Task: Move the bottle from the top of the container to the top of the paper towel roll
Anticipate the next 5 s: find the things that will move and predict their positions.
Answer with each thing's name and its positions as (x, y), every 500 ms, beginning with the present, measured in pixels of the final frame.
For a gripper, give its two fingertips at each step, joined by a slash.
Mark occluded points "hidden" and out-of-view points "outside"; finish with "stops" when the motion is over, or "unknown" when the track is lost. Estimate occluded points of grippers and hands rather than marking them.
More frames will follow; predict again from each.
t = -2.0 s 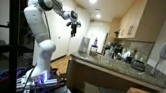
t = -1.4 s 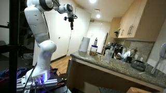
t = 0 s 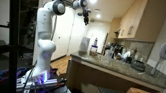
gripper: (87, 25)/(88, 24) (92, 29)/(95, 28) (91, 32)/(95, 31) (93, 34)/(97, 34) (93, 35)/(97, 35) (96, 34)/(100, 33) (96, 34)/(101, 34) (96, 39)/(101, 40) stops

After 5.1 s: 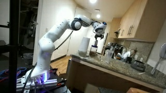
small gray bottle: (95, 43) (95, 43) (95, 43) (95, 43) (95, 43) (95, 43) (96, 43) (95, 42) (93, 38) (90, 34) (86, 33)
gripper: (96, 39)/(101, 39) (96, 40)/(100, 41) (94, 43)/(99, 44) (94, 44)/(98, 45) (94, 44)/(98, 44) (94, 43)/(98, 43) (94, 43)/(97, 43) (95, 43)/(97, 43) (90, 37)/(93, 38) (89, 34)/(91, 35) (85, 33)/(87, 34)

